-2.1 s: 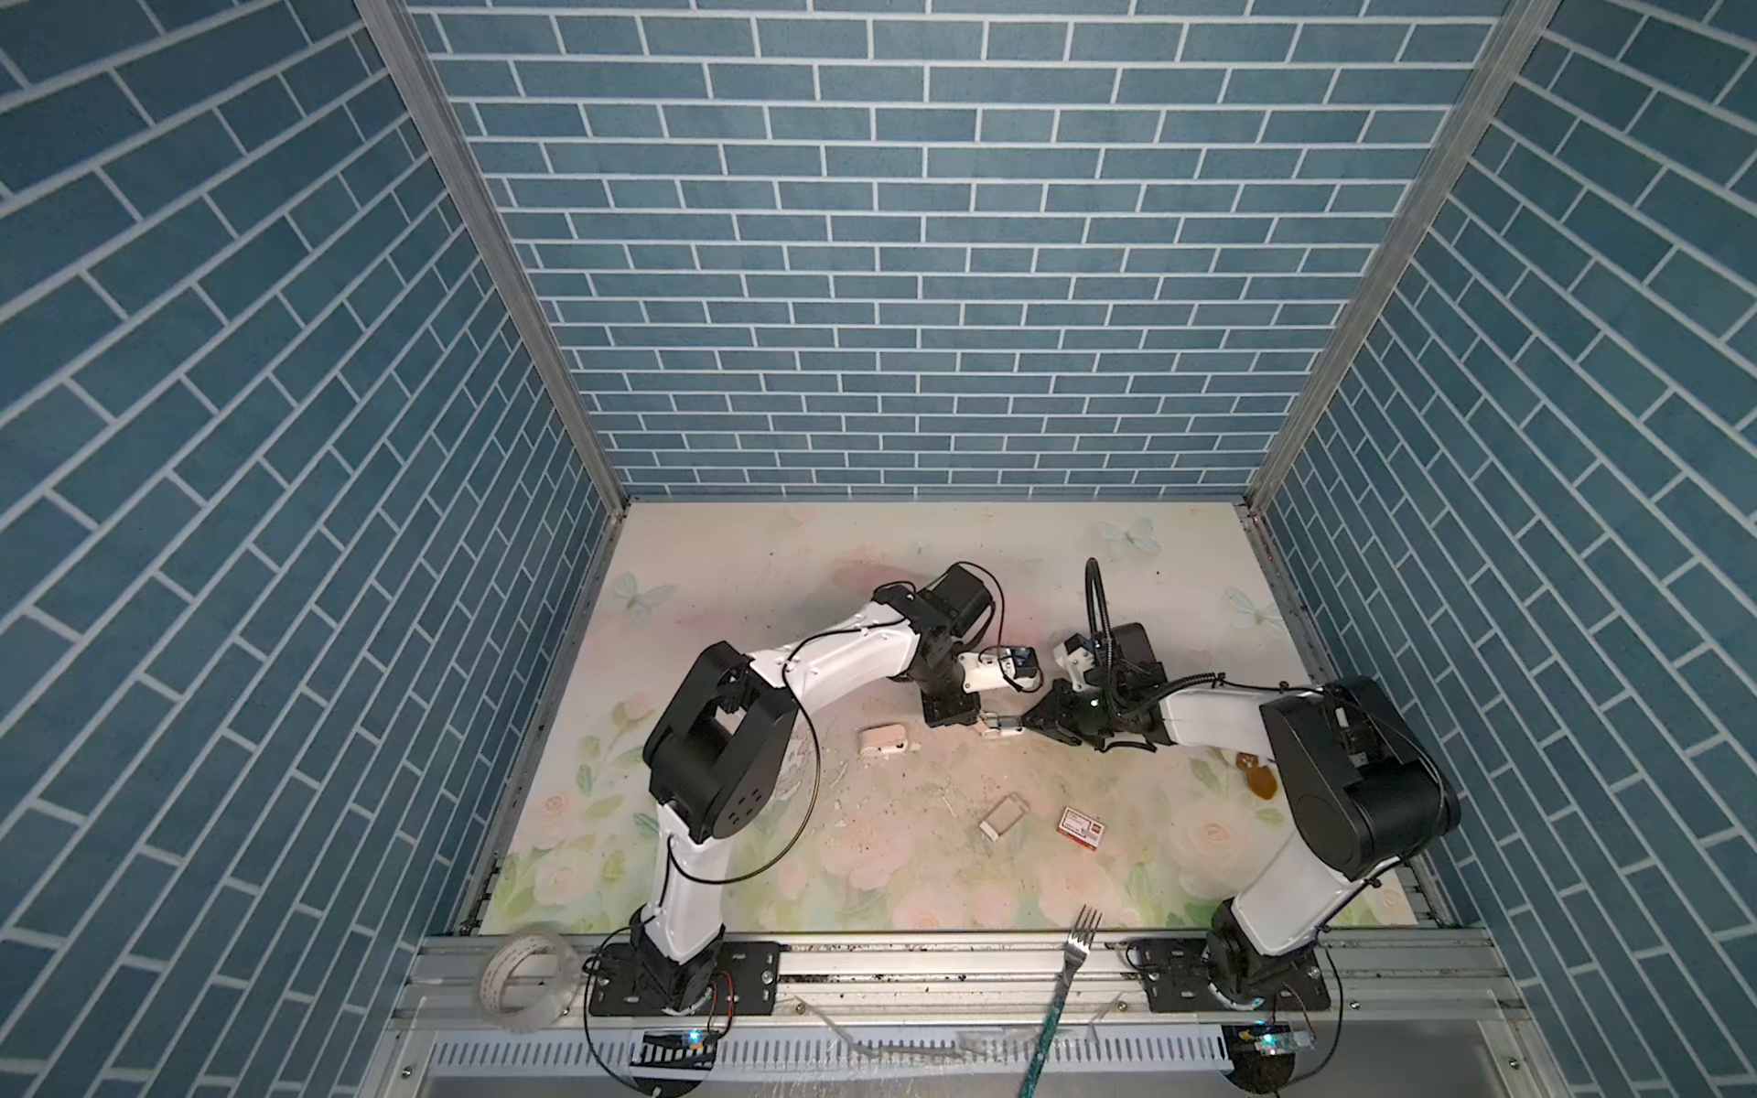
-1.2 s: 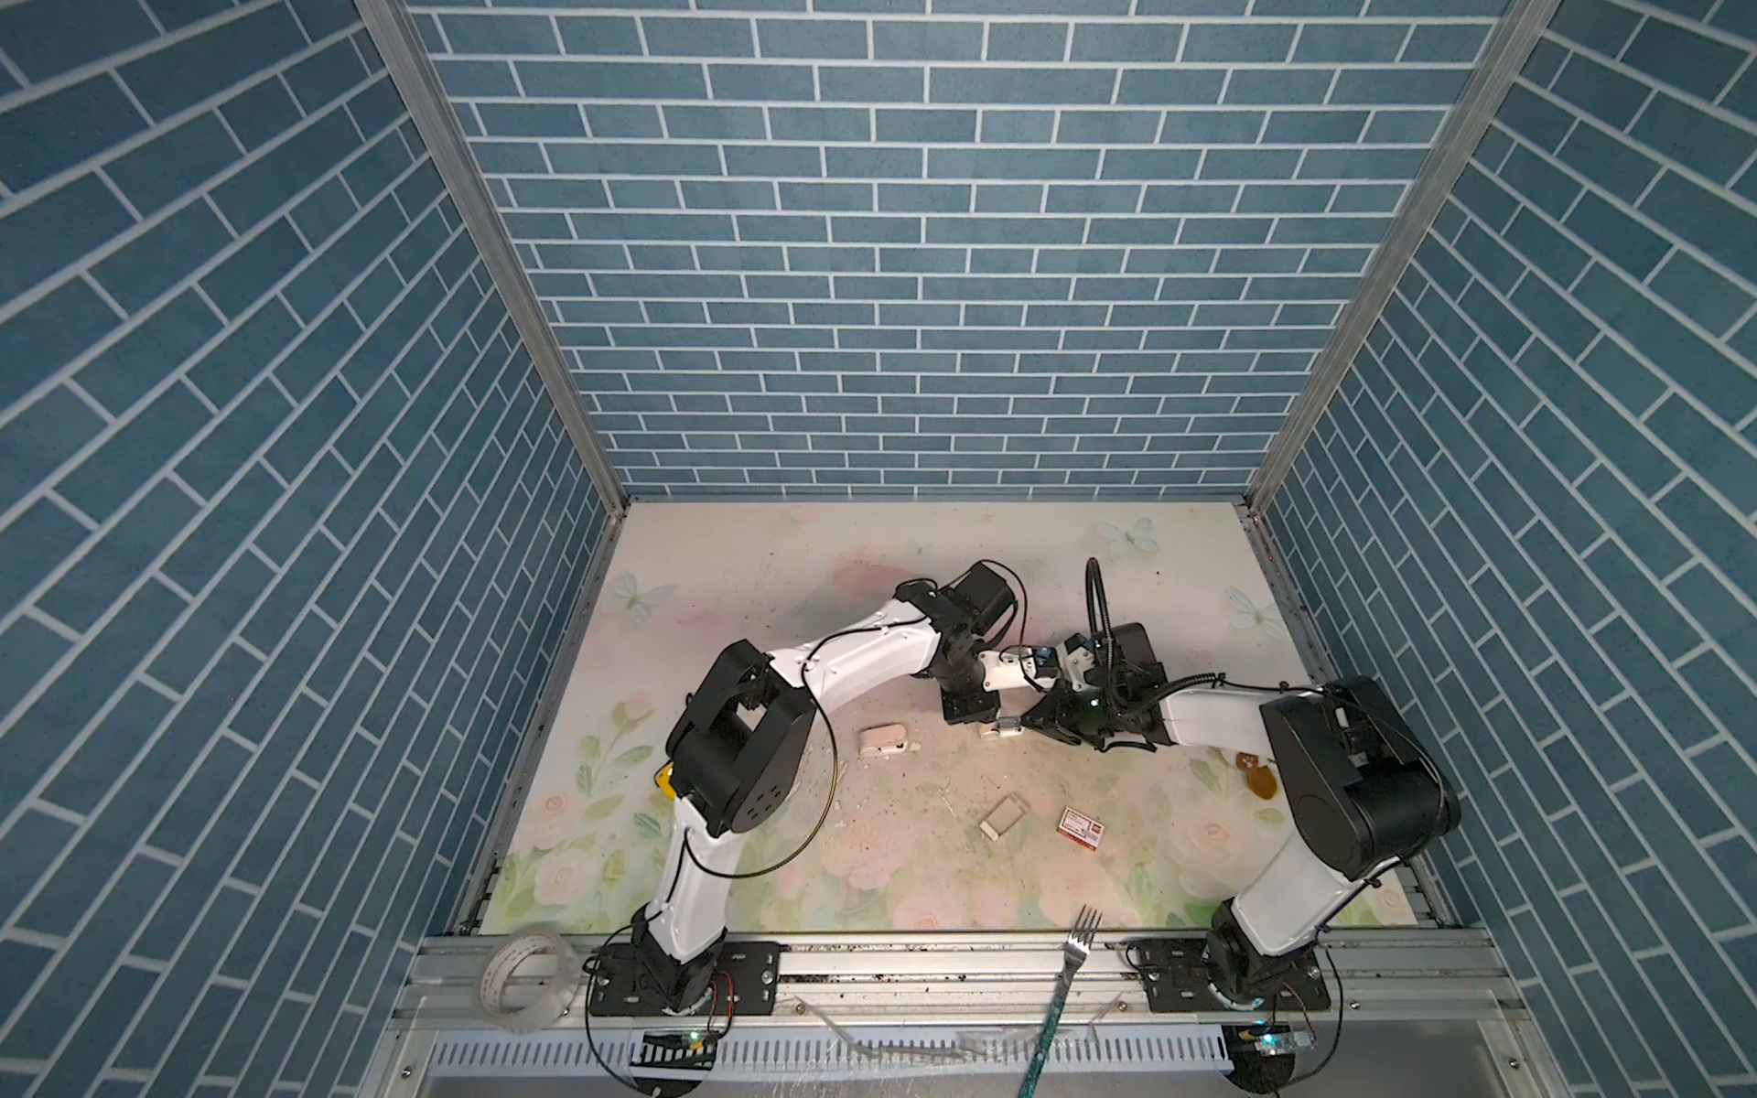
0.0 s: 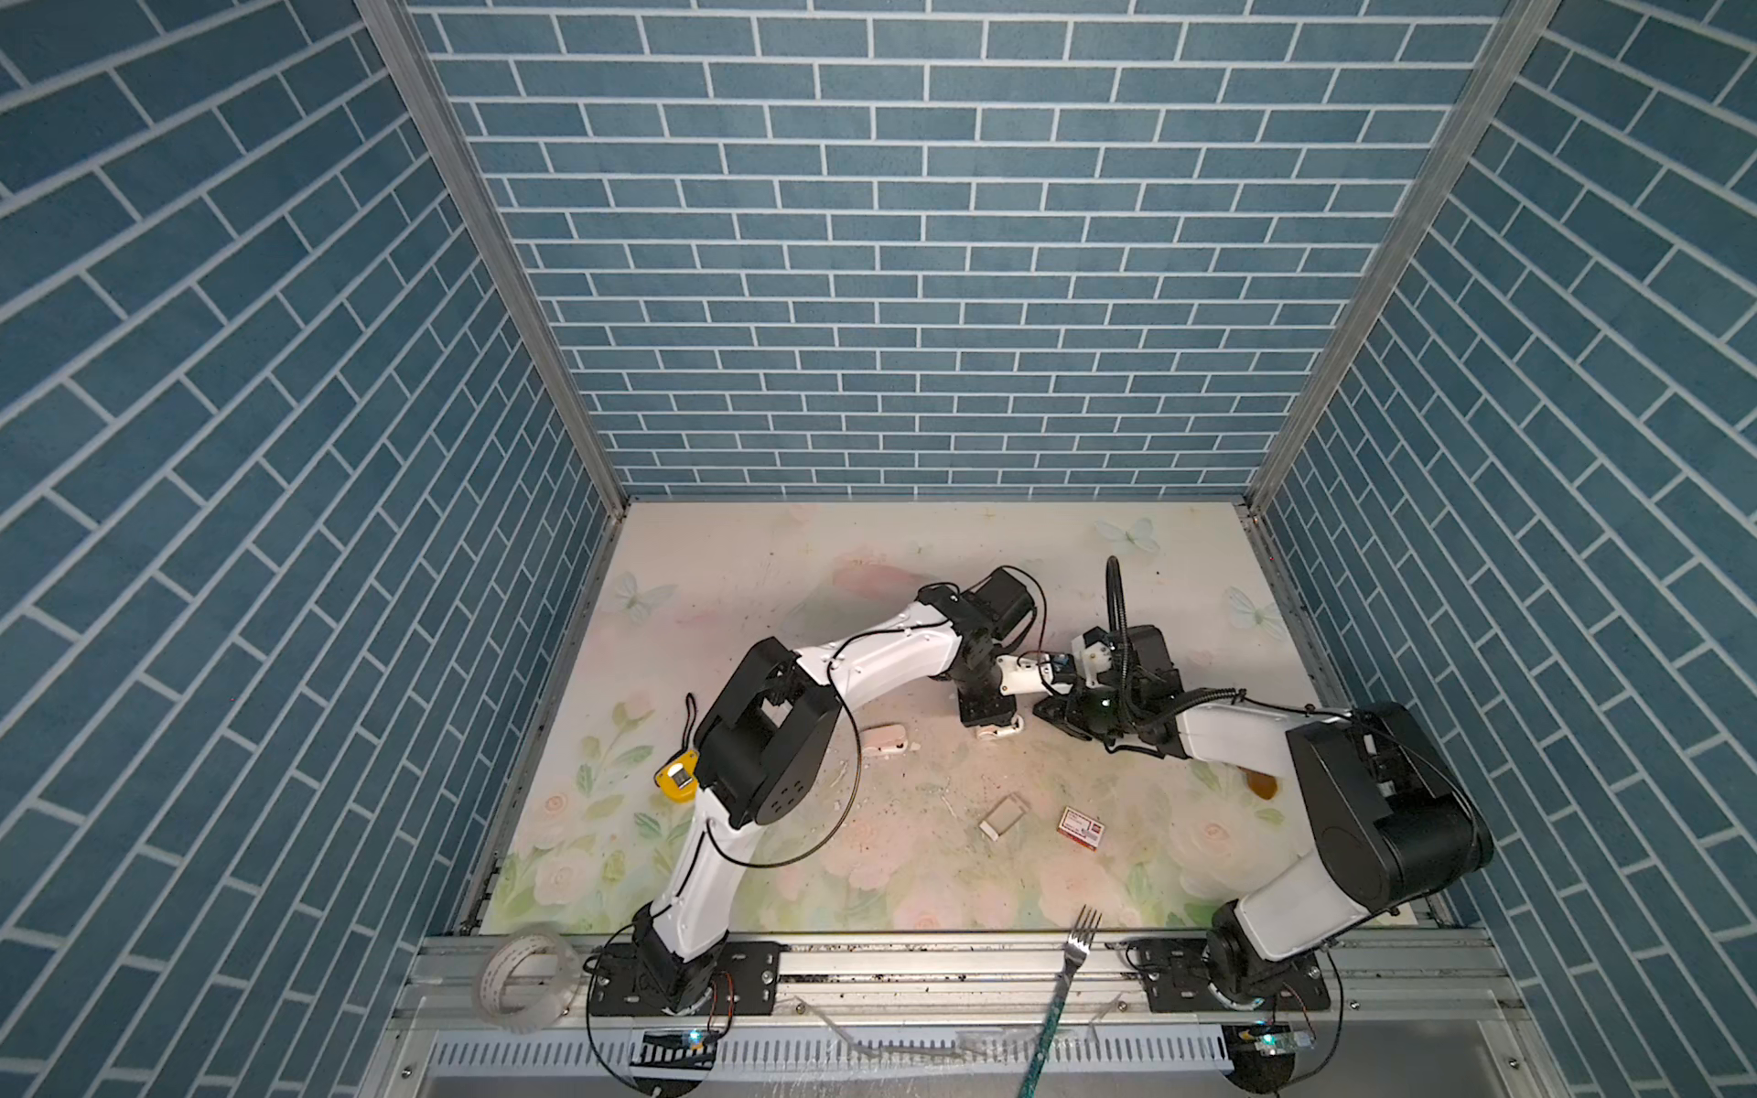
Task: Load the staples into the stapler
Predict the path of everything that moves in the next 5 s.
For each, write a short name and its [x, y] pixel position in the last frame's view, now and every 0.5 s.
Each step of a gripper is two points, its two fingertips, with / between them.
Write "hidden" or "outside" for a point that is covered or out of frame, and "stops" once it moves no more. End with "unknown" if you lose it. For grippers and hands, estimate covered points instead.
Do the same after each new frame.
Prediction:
robot's right gripper: [1035, 709]/[1039, 711] [1074, 723]/[1078, 725] [1117, 745]/[1122, 747] [1126, 765]/[1130, 768] stops

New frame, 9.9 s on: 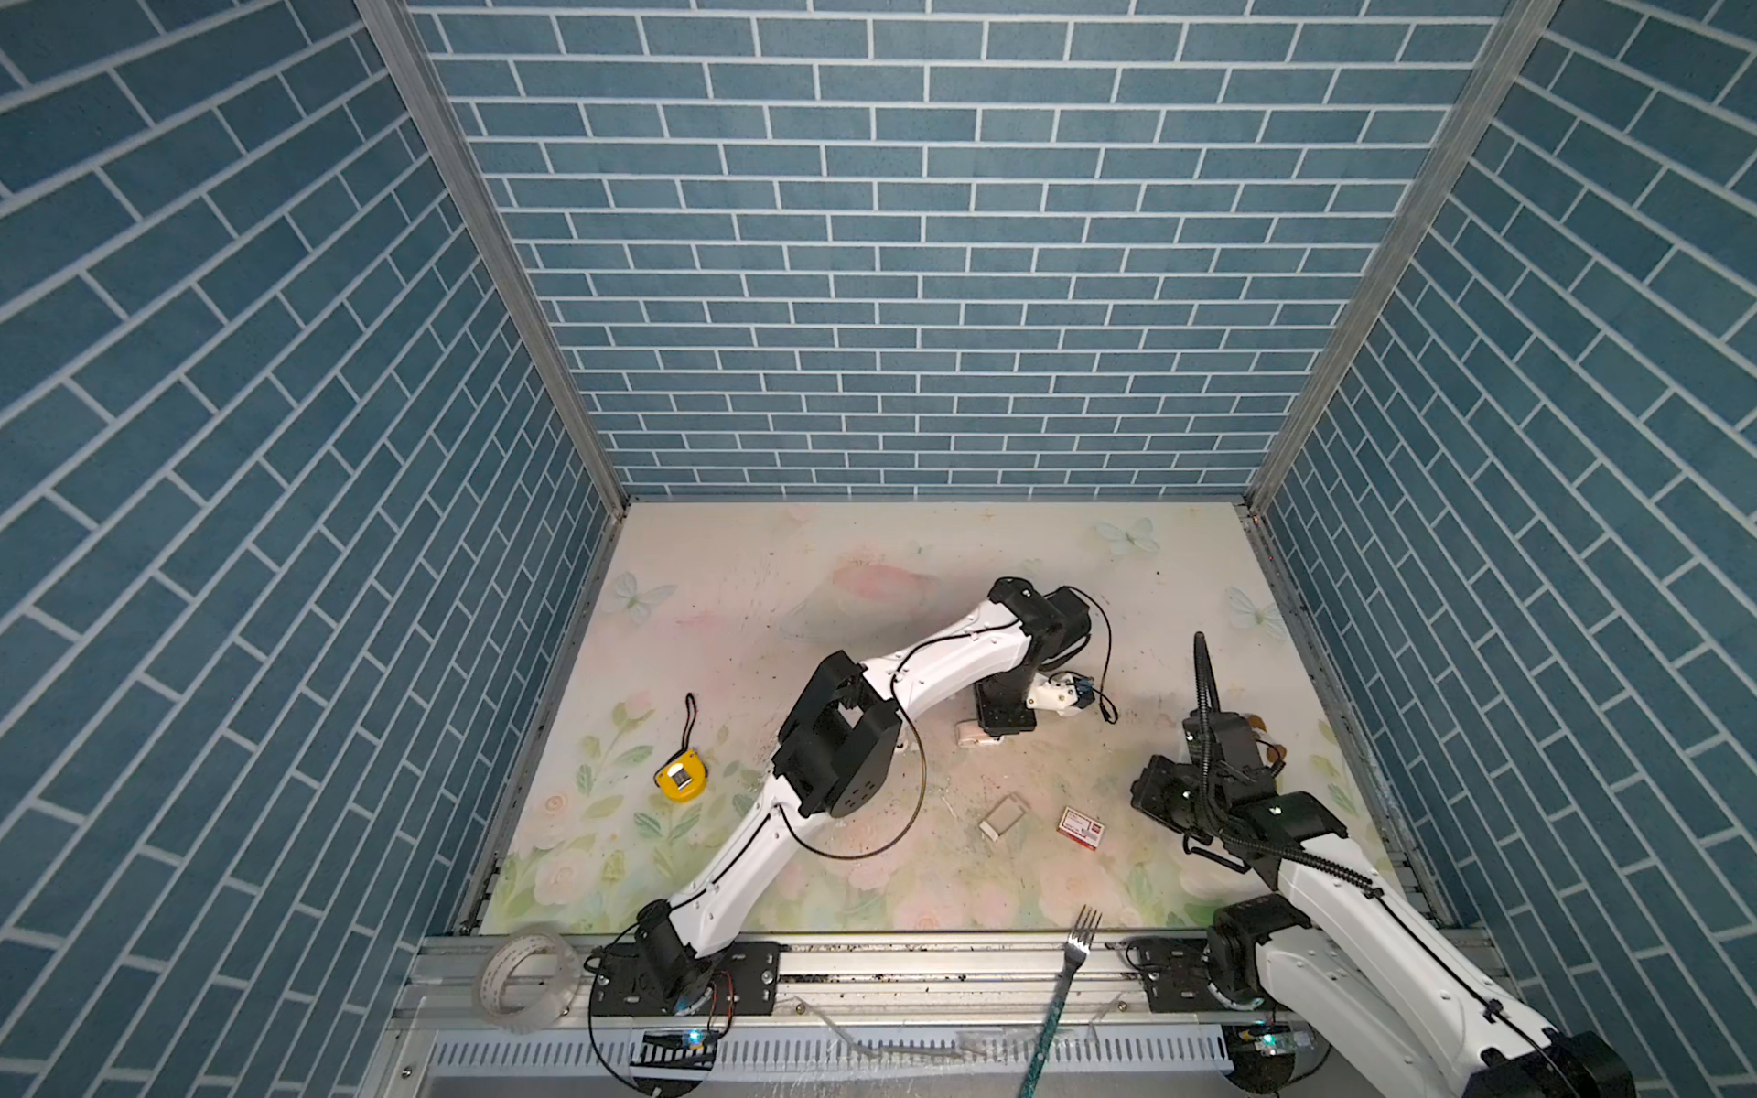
robot's left gripper: [991, 720]/[994, 734] [992, 715]/[994, 729] [983, 723]/[985, 737] [983, 715]/[987, 742] [978, 724]/[982, 752] [978, 713]/[985, 752] [959, 653]/[973, 713] [770, 621]/[824, 666] [716, 669]/[777, 687] [704, 643]/[767, 653] [704, 636]/[767, 646]
robot's right gripper: [1133, 787]/[1138, 790] [1134, 787]/[1139, 790] [1135, 786]/[1139, 789] [1135, 787]/[1141, 790] [1135, 789]/[1142, 793] [1133, 787]/[1145, 795] [1125, 736]/[1179, 762] [1151, 668]/[1224, 681] [1192, 670]/[1268, 686] [1197, 670]/[1268, 688] [1182, 640]/[1249, 654]

